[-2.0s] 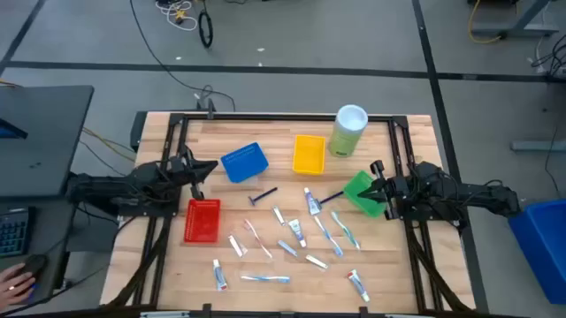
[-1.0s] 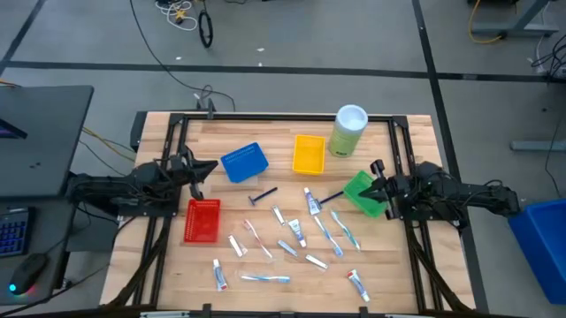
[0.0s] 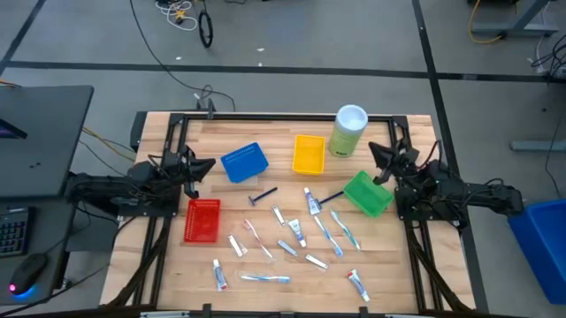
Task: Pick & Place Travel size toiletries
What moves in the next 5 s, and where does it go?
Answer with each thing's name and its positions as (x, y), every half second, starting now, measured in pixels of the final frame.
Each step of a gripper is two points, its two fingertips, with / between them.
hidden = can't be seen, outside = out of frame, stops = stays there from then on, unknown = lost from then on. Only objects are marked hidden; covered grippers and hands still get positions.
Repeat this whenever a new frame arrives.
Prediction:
toothpaste tube with red end: (219, 276) (219, 276) (219, 276) (219, 276) (219, 276) (219, 276) (221, 272) (223, 267) (225, 261) (204, 220) (200, 215)
robot's left gripper: (215, 160)/(215, 161) (217, 161)/(216, 169) (232, 183)/(231, 191) (232, 231)/(228, 241) (222, 268)/(215, 277) (221, 272)/(212, 280) (224, 273)/(216, 280) (222, 274)/(219, 277) (223, 260)/(222, 263) (202, 216)/(204, 219) (202, 219)/(205, 220)
robot's right gripper: (368, 144)/(368, 143) (355, 175)/(354, 165) (314, 179)/(313, 166) (310, 177)/(308, 165) (313, 185)/(311, 173) stops

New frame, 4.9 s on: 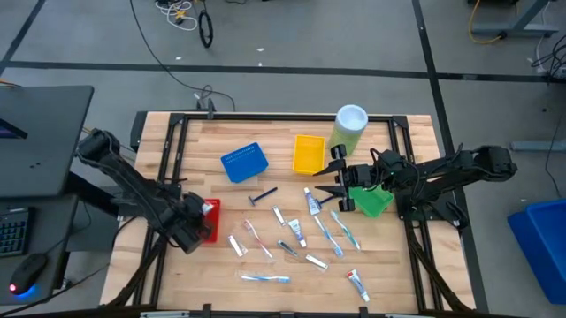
robot's left gripper: (201, 217)/(203, 219) (203, 219)/(205, 220) (206, 219)/(211, 225) (222, 202)/(226, 211) (234, 216)/(233, 225) (237, 236)/(232, 244) (238, 238)/(234, 246) (240, 241)/(239, 243) (240, 208)/(240, 211) (239, 154)/(240, 156) (244, 158)/(245, 161)
robot's right gripper: (315, 187)/(313, 175) (315, 187)/(313, 175) (308, 177)/(309, 164) (302, 175)/(304, 164) (287, 185)/(289, 175) stops

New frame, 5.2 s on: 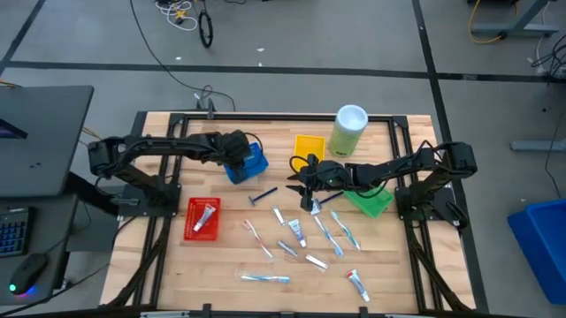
blue and white toothbrush: (328, 235) (328, 235) (328, 235) (328, 235) (328, 235) (328, 235) (328, 235) (328, 235) (327, 234) (321, 219) (314, 177)
robot's left gripper: (242, 161)/(243, 164) (242, 160)/(244, 165) (244, 159)/(246, 165) (246, 158)/(248, 163) (252, 178)/(252, 184) (257, 180)/(257, 186) stops
robot's right gripper: (287, 187)/(288, 180) (286, 187)/(288, 179) (287, 187)/(289, 180) (295, 192)/(298, 184) (293, 191)/(296, 185) (299, 206)/(301, 200) (323, 242)/(327, 234) (324, 237)/(330, 227) (326, 232)/(328, 229) (314, 207)/(315, 206) (306, 156)/(308, 155)

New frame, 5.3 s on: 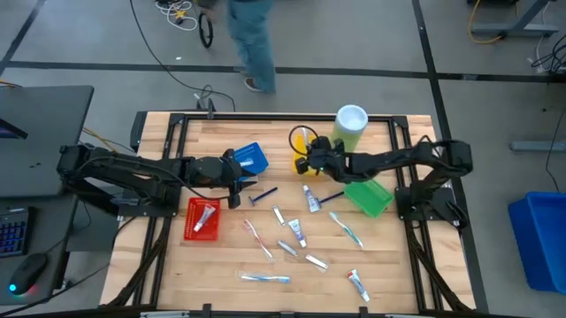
robot's right gripper: (307, 146)/(308, 145) (304, 150)/(306, 148) (299, 154)/(306, 150) (290, 163)/(296, 154) (309, 218)/(309, 209) (330, 208)/(330, 198) (329, 201)/(330, 193) (332, 201)/(333, 194) (325, 201)/(326, 199) (343, 202)/(344, 200) (373, 196)/(374, 195)

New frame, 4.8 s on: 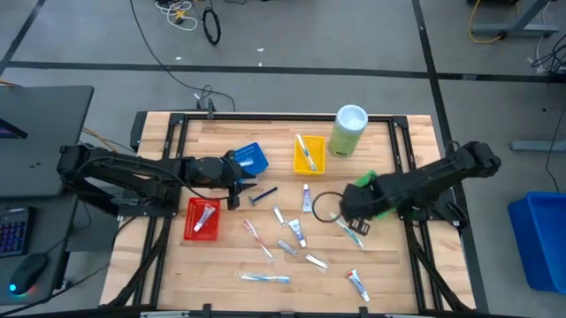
white and blue toothpaste tube: (297, 232) (297, 232) (297, 232) (297, 232) (297, 232) (297, 232) (297, 232) (297, 232) (297, 232) (297, 229) (291, 221)
robot's right gripper: (363, 208)/(363, 207) (381, 202)/(383, 200) (377, 195)/(381, 193) (371, 202)/(379, 196) (335, 192)/(341, 186) (308, 206)/(311, 198) (301, 236)/(304, 226) (299, 238)/(302, 227) (301, 240)/(305, 227) (303, 236)/(304, 231) (293, 215)/(294, 209)

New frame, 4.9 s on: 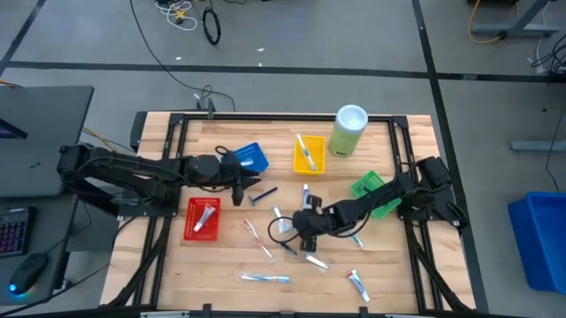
white and blue toothpaste tube: (292, 225) (288, 203) (279, 190) (275, 191) (271, 187) (267, 188) (263, 190) (246, 196) (225, 204) (203, 212) (203, 219)
robot's left gripper: (259, 174)/(261, 179) (256, 173)/(259, 177) (253, 183)/(256, 186) (262, 183)/(263, 189) (264, 182)/(264, 187) (264, 185)/(264, 185) (257, 186)/(257, 186) (209, 191)/(209, 191) (194, 209)/(194, 210) (200, 207)/(200, 209) (212, 204)/(212, 210)
robot's right gripper: (296, 225)/(297, 218) (290, 204)/(291, 199) (284, 191)/(285, 186) (280, 193)/(282, 188) (279, 189)/(280, 184) (279, 190)/(280, 184) (279, 195)/(284, 181) (282, 193)/(288, 178) (281, 193)/(285, 180) (286, 197)/(292, 182) (290, 203)/(295, 189)

